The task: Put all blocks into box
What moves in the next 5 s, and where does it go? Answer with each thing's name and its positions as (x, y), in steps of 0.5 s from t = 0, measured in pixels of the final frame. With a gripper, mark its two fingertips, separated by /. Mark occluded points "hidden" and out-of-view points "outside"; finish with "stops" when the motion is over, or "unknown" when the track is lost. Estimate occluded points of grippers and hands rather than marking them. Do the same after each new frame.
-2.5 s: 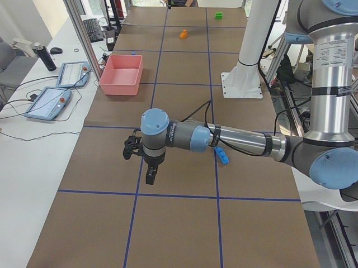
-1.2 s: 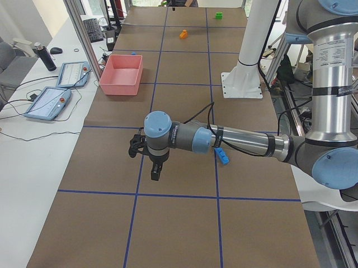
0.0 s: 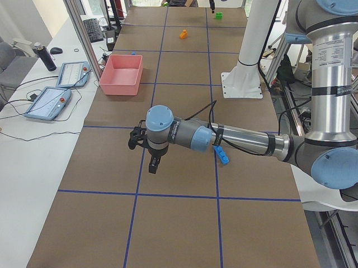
green block: (219, 16) (219, 16) (219, 16) (217, 16) (210, 16) (192, 15) (170, 18) (150, 28) (130, 37) (126, 54) (125, 68)
robot's left gripper: (154, 170)/(160, 152) (153, 168)/(159, 150) (152, 168)/(158, 150) (152, 168)/(158, 150) (153, 165)/(158, 147) (158, 152)/(162, 136) (170, 140)/(176, 126) (194, 144)/(204, 135) (206, 153)/(218, 145) (214, 154)/(227, 146) (216, 154)/(229, 147)
robot's right gripper: (214, 14)/(212, 10) (218, 16)/(217, 12) (219, 18)/(218, 14) (220, 18)/(220, 16) (217, 18)/(216, 17) (195, 17)/(195, 16) (171, 19)/(171, 18) (147, 28)/(148, 27) (129, 39)/(131, 37) (121, 53)/(124, 52) (120, 57)/(126, 55)

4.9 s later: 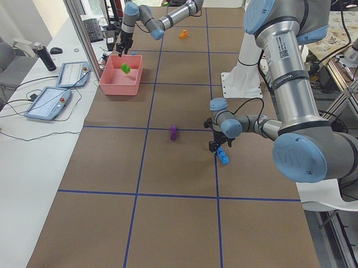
long blue block: (221, 154) (220, 151) (218, 148) (217, 146) (195, 120) (174, 94) (153, 68) (143, 63) (136, 66) (132, 74) (128, 80)
robot's left gripper: (216, 154)/(229, 147) (215, 157)/(228, 150) (217, 159)/(226, 154) (215, 149)/(220, 146) (190, 124)/(194, 121) (170, 93)/(172, 89) (156, 72)/(156, 68) (145, 64)/(145, 61) (137, 66)/(137, 62) (132, 69)/(131, 66) (127, 70)/(127, 62)
robot's right gripper: (121, 57)/(125, 55) (118, 52)/(126, 49) (123, 37)/(130, 35) (130, 30)/(136, 27) (147, 28)/(150, 25) (167, 32)/(166, 29) (181, 38)/(177, 35) (186, 39)/(181, 36) (189, 38)/(185, 35) (188, 38)/(186, 36) (186, 36)/(185, 34)

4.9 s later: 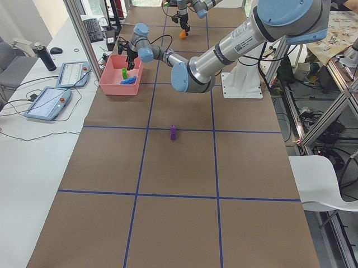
orange block: (183, 34) (163, 38) (143, 41) (128, 47) (129, 59) (130, 69) (133, 71) stops
purple block: (173, 132) (173, 132) (173, 132) (173, 132) (173, 132) (173, 132) (173, 132) (172, 129) (162, 110) (153, 91) (144, 76)
robot's left gripper: (128, 70)/(128, 63) (132, 73)/(132, 62) (146, 95)/(150, 85) (158, 116)/(167, 107) (161, 121)/(174, 115) (166, 125)/(179, 122) (167, 131)/(180, 130) (167, 134)/(180, 133) (169, 129)/(175, 128) (157, 97)/(162, 95) (142, 76)/(145, 74)
robot's right gripper: (187, 36)/(185, 35) (172, 34)/(170, 33) (145, 39)/(145, 37) (129, 52)/(132, 50) (128, 60)/(131, 58) (128, 64)/(132, 61) (121, 55)/(128, 51) (120, 46)/(126, 41) (124, 42)/(129, 37) (131, 48)/(135, 42) (134, 54)/(137, 48)

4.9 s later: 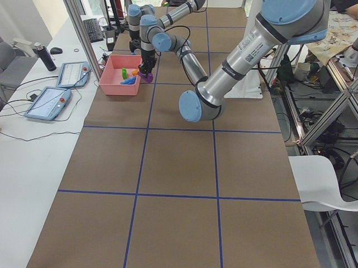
purple block: (146, 76) (135, 74) (123, 72) hidden hidden hidden hidden hidden hidden hidden hidden
small blue block: (133, 54) hidden hidden hidden hidden hidden hidden hidden (130, 74) stops
robot's left gripper: (146, 78)/(149, 76) (132, 74)/(135, 71) (124, 75)/(127, 72) (119, 75)/(122, 72) (116, 70)/(123, 63) (118, 78)/(127, 70) (117, 99)/(126, 88) (130, 123)/(138, 110) (146, 149)/(154, 134) (157, 161)/(165, 144) (167, 171)/(174, 153)
robot's right gripper: (133, 53)/(137, 47) (134, 57)/(137, 50) (134, 59)/(137, 53) (134, 60)/(137, 54) (134, 59)/(136, 56) (122, 50)/(124, 47) (120, 56)/(123, 54) (130, 62)/(134, 57) (143, 41)/(146, 35) (160, 19)/(162, 14) (174, 6)/(174, 1)

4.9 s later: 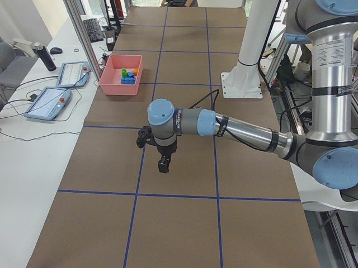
robot's left gripper: (166, 170)/(173, 153) (168, 173)/(174, 155) (167, 176)/(173, 158) (164, 185)/(170, 166) (161, 188)/(166, 168) (162, 189)/(167, 170) (161, 187)/(164, 167) (160, 186)/(162, 166) (159, 184)/(161, 165) stops
robot's right gripper: (172, 7)/(172, 2) (180, 5)/outside (181, 5)/(180, 1) (180, 7)/(180, 2) (180, 6)/(180, 2) (180, 5)/(180, 1) (181, 5)/(181, 0) (183, 7)/(184, 2) stops

